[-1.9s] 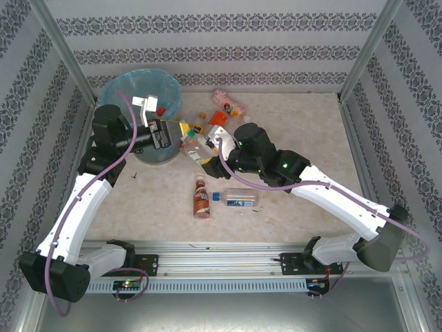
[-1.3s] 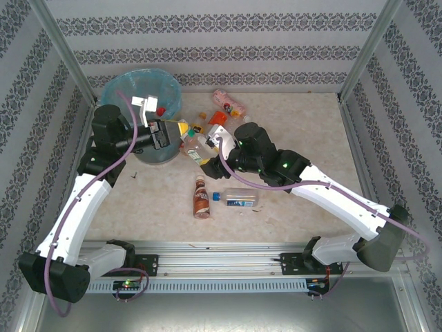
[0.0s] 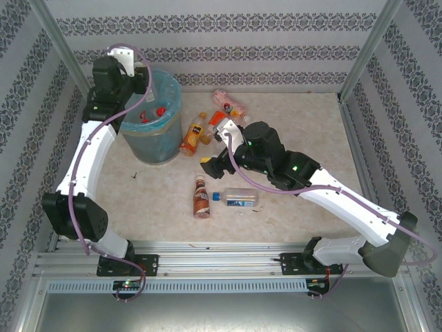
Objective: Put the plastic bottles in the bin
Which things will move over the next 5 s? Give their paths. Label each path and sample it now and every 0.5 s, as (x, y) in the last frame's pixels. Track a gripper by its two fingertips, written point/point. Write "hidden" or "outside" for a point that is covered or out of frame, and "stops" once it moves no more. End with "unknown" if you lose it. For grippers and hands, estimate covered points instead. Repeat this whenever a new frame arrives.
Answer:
clear bottle with green cap: (147, 89) (148, 105) (149, 110) stops
clear bottle with white cap: hidden (225, 143) (225, 143) hidden (225, 143) (226, 144) (229, 145) (235, 146) (239, 148) (237, 142) (229, 150)
robot's left gripper: (133, 67)/(143, 68) (140, 84)/(158, 87) (146, 78)/(159, 79) (139, 69)/(154, 72) (171, 139)/(183, 147) (166, 148)/(180, 157) (165, 147)/(179, 156) (164, 147)/(178, 155) (163, 146)/(178, 154) (178, 139)/(190, 153) (204, 158)/(209, 176)
robot's right gripper: (203, 159)/(222, 137) (205, 162)/(224, 140) (205, 162)/(224, 141) (215, 138)/(237, 130) (233, 122)/(251, 125) (223, 130)/(239, 134) (227, 133)/(243, 138) (232, 135)/(246, 139) (239, 143)/(250, 147) (239, 129)/(248, 137) (229, 139)/(236, 148)

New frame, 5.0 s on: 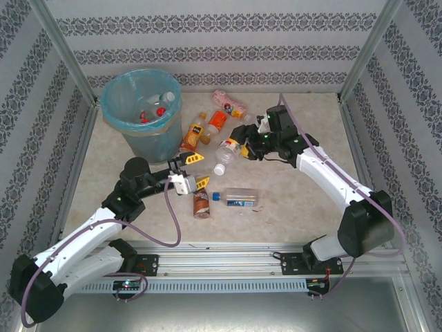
clear bottle with white cap: (229, 150) (219, 153) (216, 152) (215, 150) (211, 134) (185, 95) (158, 83) (142, 99) (135, 108) (136, 111) (137, 113)
robot's left gripper: (204, 159)/(209, 176) (208, 165)/(211, 179) (209, 164)/(212, 176) (209, 164)/(211, 173) (204, 154)/(208, 162) (170, 100)/(179, 107) (147, 64)/(156, 69) (141, 79)/(148, 81) (140, 84)/(147, 87) (144, 88)/(151, 90) (146, 94)/(152, 96)
robot's right gripper: (229, 139)/(236, 148) (217, 142)/(223, 152) (215, 142)/(221, 152) (214, 141)/(221, 152) (234, 127)/(244, 145) (248, 127)/(259, 145) (245, 133)/(256, 150) (244, 135)/(255, 151) (243, 138)/(253, 154) stops

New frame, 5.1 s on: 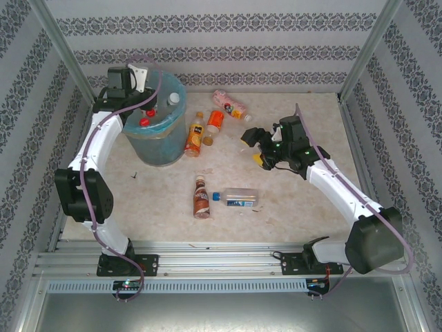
orange-labelled bottle with gold cap: (213, 127) (212, 127) (212, 127) (212, 127) (212, 127) (215, 127) (221, 127) (222, 138) (224, 149) (222, 157) (215, 161)
robot's left gripper: (145, 93)/(153, 95) (131, 70)/(145, 73) (141, 102)/(153, 106) (169, 144)/(179, 154) (167, 145)/(178, 156) (167, 146)/(179, 157) (167, 146)/(179, 158) (166, 144)/(179, 156) (189, 153)/(197, 171) (207, 171)/(209, 187) (208, 174)/(210, 188)
robot's right gripper: (241, 140)/(252, 156) (238, 140)/(249, 156) (226, 130)/(240, 142) (215, 130)/(232, 135) (210, 126)/(227, 128) (208, 124)/(223, 128) (217, 126)/(228, 130) (220, 135)/(230, 140) (224, 142)/(231, 150) (217, 158)/(223, 166) (208, 162)/(215, 171)

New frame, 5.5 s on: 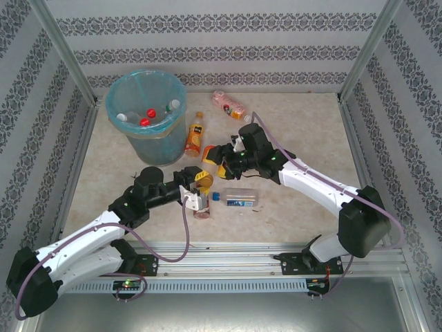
orange-labelled bottle with gold cap: (209, 164) (208, 164) (205, 164) (200, 154) hidden hidden (146, 96) (153, 108) stops
robot's left gripper: (208, 174)/(209, 188) (207, 175)/(208, 185) (207, 174)/(208, 183) (203, 167)/(206, 177) (162, 79)/(176, 87) (136, 53)/(147, 56) (144, 80)/(160, 84) (144, 83)/(159, 87) (134, 79)/(150, 82) (179, 137)/(190, 146) (185, 151)/(195, 160)
robot's right gripper: (205, 161)/(212, 170) (204, 161)/(211, 170) (201, 161)/(208, 170) (210, 147)/(222, 166) (240, 137)/(249, 157) (235, 140)/(246, 160) (235, 140)/(245, 159) (234, 140)/(244, 159) (230, 133)/(246, 145) (227, 121)/(247, 119) (238, 114)/(254, 113)

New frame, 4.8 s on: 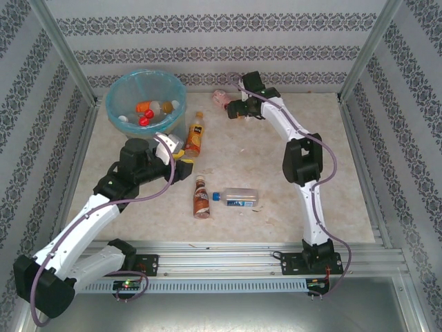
pink bottle: (230, 106) (229, 105) (228, 104) (228, 104) (227, 104) (226, 104) (227, 103) (227, 106) (224, 108) (220, 132) (205, 146)
robot's left gripper: (184, 153)/(194, 162) (186, 151)/(196, 160) (187, 151)/(197, 160) (188, 151)/(197, 160) (188, 151)/(198, 160) (189, 152)/(198, 161) (189, 152)/(199, 161) (189, 152)/(198, 161) (192, 141)/(202, 157) (200, 130)/(205, 155) (211, 141)/(210, 163)
robot's right gripper: (234, 113)/(253, 110) (239, 122)/(252, 122) (238, 122)/(253, 121) (237, 121)/(253, 119) (238, 116)/(256, 116) (236, 116)/(247, 117) (233, 122)/(243, 123) (235, 123)/(240, 123) (234, 129)/(240, 129) (238, 160)/(243, 161) (222, 177)/(226, 178)

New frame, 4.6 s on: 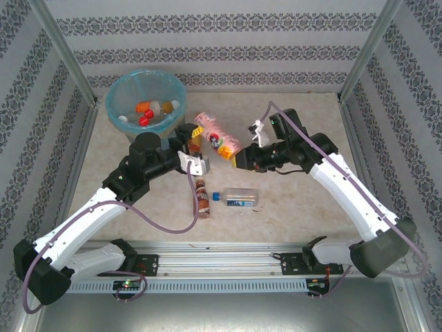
pink bottle: (220, 138) (202, 149) (196, 143) (185, 108) (142, 64) (138, 86) (148, 94) (151, 97) (147, 102) stops
robot's left gripper: (204, 131)/(208, 157) (211, 143)/(210, 162) (209, 142)/(209, 156) (172, 78)/(185, 94) (133, 60)/(149, 67) (122, 67)/(148, 75) (127, 68)/(147, 74) (153, 77)/(168, 80) (151, 86)/(159, 88) (155, 93)/(162, 96) (145, 91)/(156, 93)
robot's right gripper: (234, 165)/(238, 166) (219, 178)/(224, 179) (219, 169)/(226, 173) (235, 137)/(244, 144) (233, 139)/(243, 147) (232, 142)/(242, 150) (232, 142)/(242, 149) (231, 144)/(241, 151) (230, 146)/(240, 152) (229, 147)/(239, 153) (228, 148)/(239, 154)

